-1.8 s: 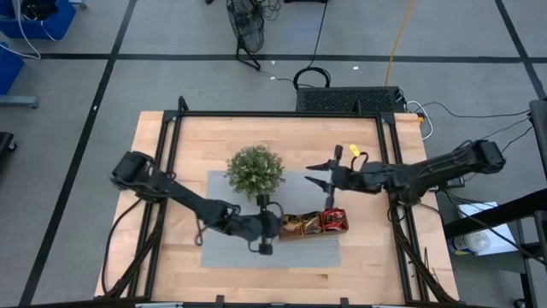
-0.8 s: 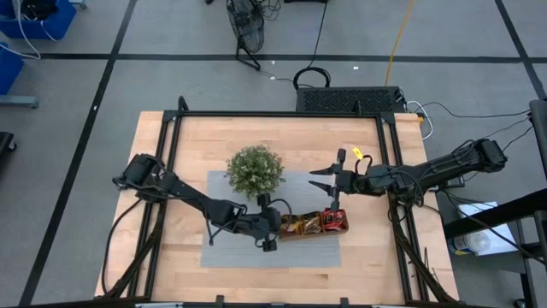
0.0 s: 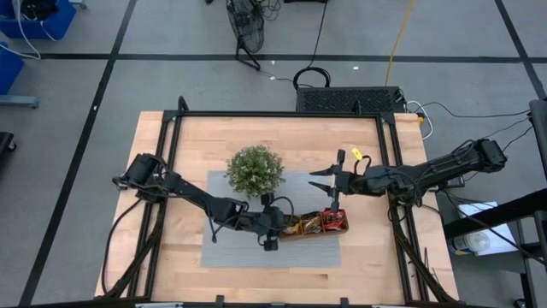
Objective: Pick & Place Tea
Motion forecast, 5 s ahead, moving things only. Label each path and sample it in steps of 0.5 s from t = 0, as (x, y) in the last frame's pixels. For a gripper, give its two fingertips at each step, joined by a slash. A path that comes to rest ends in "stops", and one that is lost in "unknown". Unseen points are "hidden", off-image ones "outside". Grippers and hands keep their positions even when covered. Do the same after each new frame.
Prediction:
yellow-brown tea packet: hidden hidden hidden hidden hidden hidden (278, 162) (278, 163) (278, 163) (282, 160) (292, 157)
robot's left gripper: (290, 216)/(291, 225) (271, 182)/(273, 193) (246, 153)/(251, 161) (234, 131)/(240, 139) (230, 126)/(236, 133) stops
robot's right gripper: (308, 181)/(309, 174) (311, 172)/(313, 166) (312, 168)/(314, 162) (305, 136)/(306, 132) (272, 153)/(272, 153) (283, 157)/(283, 157) (279, 156)/(279, 156) (279, 159)/(279, 159) (275, 162)/(275, 162) (284, 162)/(284, 162) (296, 160)/(296, 160)

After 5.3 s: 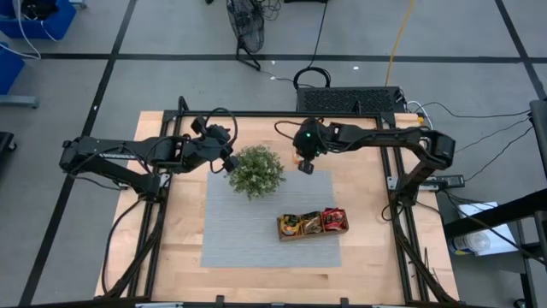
yellow-brown tea packet: (297, 158) (299, 159) (297, 159) (296, 159) (300, 161) (299, 166) (292, 169) (290, 171) stops
robot's left gripper: (231, 128)/(237, 136) (231, 129)/(236, 136) (231, 129)/(236, 137) (231, 129)/(236, 137) (255, 145)/(259, 153) (275, 154)/(278, 162) (282, 161)/(285, 170) (285, 160)/(288, 172) (285, 158)/(288, 168) (288, 168)/(288, 168) (288, 168)/(288, 168)
robot's right gripper: (296, 153)/(296, 152) (301, 168)/(302, 156) (301, 167)/(302, 158) (306, 164)/(306, 164) (300, 156)/(300, 156) (290, 171)/(290, 171) (284, 173)/(284, 173) (279, 178)/(279, 178) (279, 179)/(279, 179) stops

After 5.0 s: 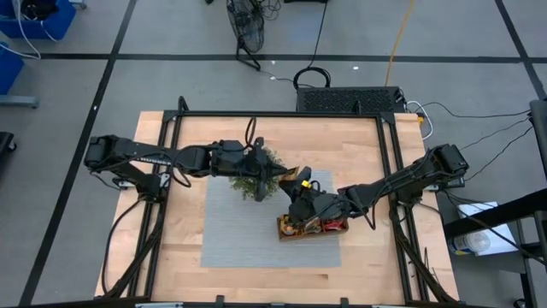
yellow-brown tea packet: (290, 174) (287, 169) (277, 198) (285, 224) (289, 227) (288, 223) stops
robot's left gripper: (288, 168)/(288, 168) (286, 162)/(286, 162) (279, 193)/(279, 193) (293, 233)/(293, 233) (296, 229)/(296, 229) (295, 227)/(295, 227) stops
robot's right gripper: (279, 183)/(279, 182) (279, 185)/(280, 182) (299, 180)/(304, 173) (311, 174)/(316, 167) stops

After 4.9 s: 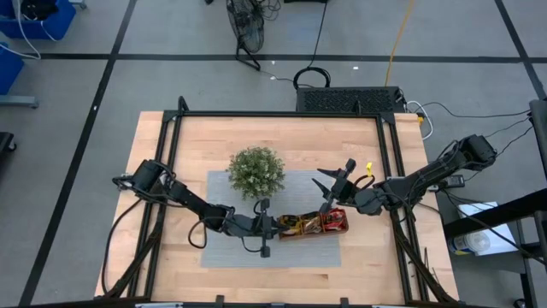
robot's left gripper: (291, 229)/(291, 229) (291, 226)/(291, 226) (292, 226)/(292, 226) (292, 227)/(292, 227) (292, 227)/(292, 228) (292, 226)/(292, 229) (292, 223)/(293, 231) (284, 217)/(285, 225) (265, 196)/(265, 205) (244, 185)/(245, 194) (237, 178)/(238, 187)

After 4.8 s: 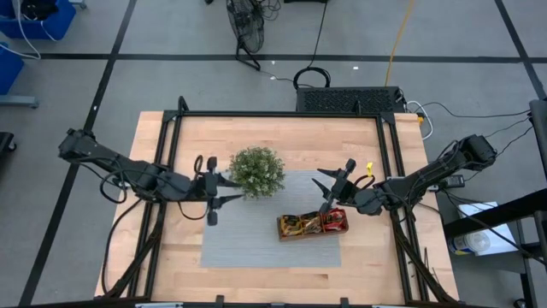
robot's left gripper: (243, 185)/(244, 194) (222, 172)/(223, 181) (205, 170)/(206, 177) (202, 173)/(201, 180) (205, 180)/(204, 188) (208, 183)/(207, 191) stops
robot's right gripper: (312, 176)/(316, 169) (312, 177)/(316, 169) (312, 176)/(316, 169) (312, 176)/(316, 168) (313, 175)/(317, 167) (316, 173)/(320, 165) (324, 171)/(329, 164) (340, 167)/(344, 160) (341, 173)/(344, 165) (344, 177)/(346, 169) (344, 177)/(346, 169)

